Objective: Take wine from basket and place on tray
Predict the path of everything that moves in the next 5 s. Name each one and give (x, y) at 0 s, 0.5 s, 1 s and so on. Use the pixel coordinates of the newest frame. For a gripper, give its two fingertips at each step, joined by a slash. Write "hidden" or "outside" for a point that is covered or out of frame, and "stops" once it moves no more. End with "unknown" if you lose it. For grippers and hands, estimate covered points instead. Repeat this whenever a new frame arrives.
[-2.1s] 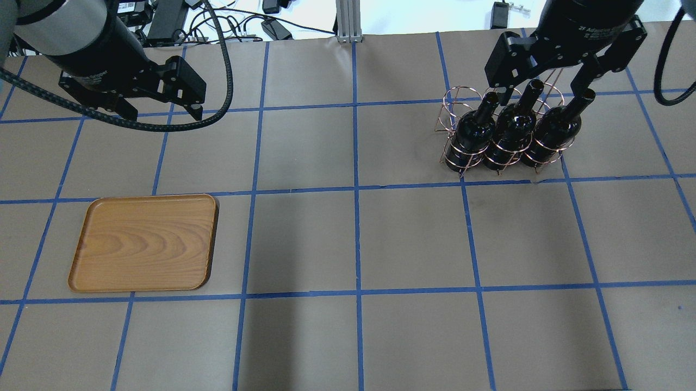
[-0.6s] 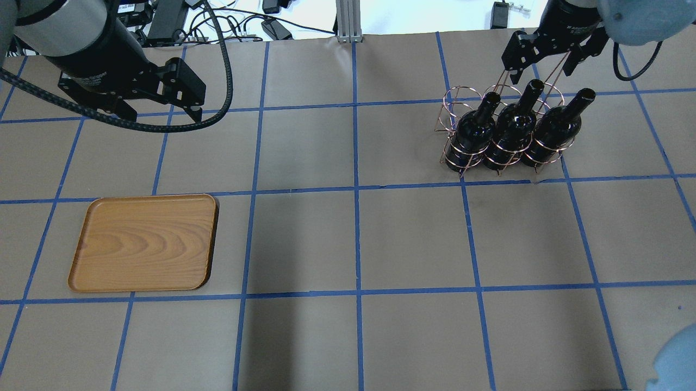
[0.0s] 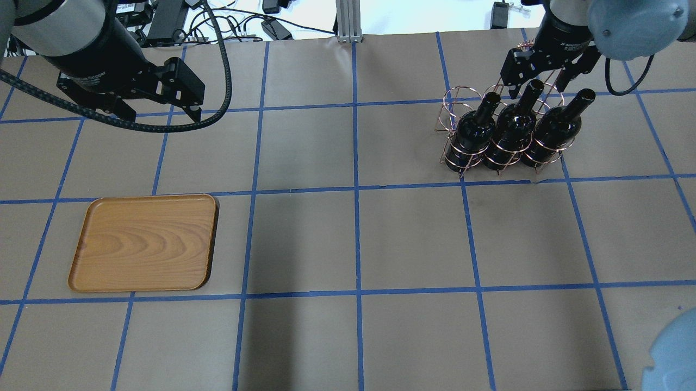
dark wine bottle: (513, 128) (513, 128) (512, 129) (486, 138) (460, 147) (428, 158) (376, 171) (346, 181) (333, 188) (319, 195) (316, 197)
robot's right gripper: (514, 94)/(559, 87) (518, 97)/(551, 92) (527, 93)/(544, 90) (549, 60)/(569, 57) (538, 70)/(563, 67) (420, 117)/(444, 117) (353, 137)/(374, 138) (320, 152)/(339, 154) (304, 159)/(322, 161) (302, 167)/(323, 169) (291, 141)/(330, 147)

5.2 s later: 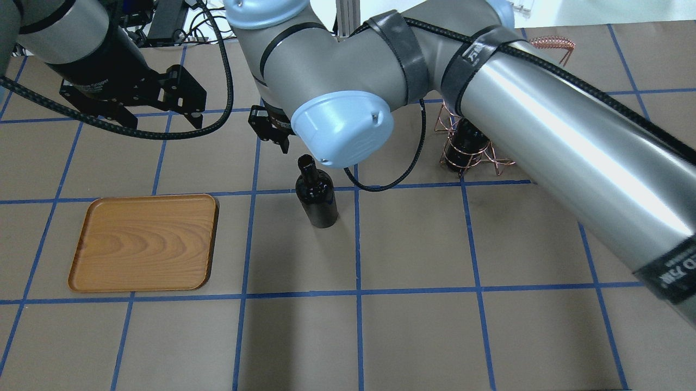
dark wine bottle: (316, 197) (316, 197) (316, 197) (316, 197) (316, 197) (306, 193) (284, 191) (196, 209) (125, 229) (110, 234) (112, 236)
robot's left gripper: (146, 131)/(205, 126) (201, 138)/(258, 128) (264, 157)/(316, 151) (278, 172)/(322, 169) (288, 176)/(317, 173) (293, 173)/(311, 172) (266, 167)/(283, 166) (161, 184)/(179, 185) (79, 209)/(96, 211) (64, 213)/(82, 214) (49, 207)/(85, 210)
robot's right gripper: (304, 121)/(357, 128) (408, 93)/(468, 90) (441, 101)/(502, 97) (441, 100)/(501, 94) (443, 114)/(502, 108) (443, 124)/(502, 117) (442, 124)/(501, 117) (443, 120)/(502, 113) (444, 121)/(503, 114) (445, 121)/(504, 113) (452, 120)/(511, 110)

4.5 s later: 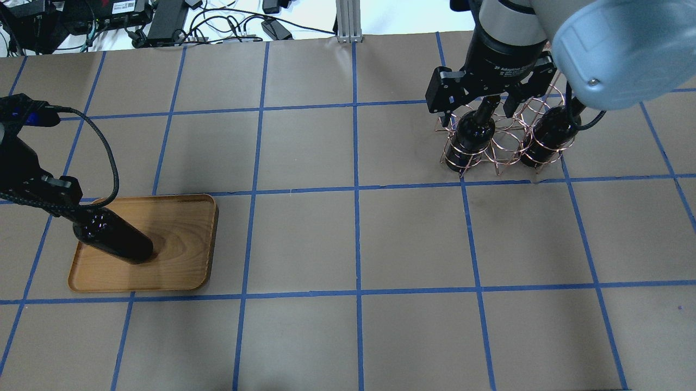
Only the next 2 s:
robot's left gripper: (65, 213)/(82, 214) (51, 208)/(85, 211) (19, 172)/(77, 172) (59, 146)/(126, 138) (74, 146)/(142, 138)
robot's right gripper: (445, 121)/(504, 113) (451, 120)/(510, 111) (456, 119)/(516, 108) (456, 118)/(516, 108) (457, 108)/(517, 97)

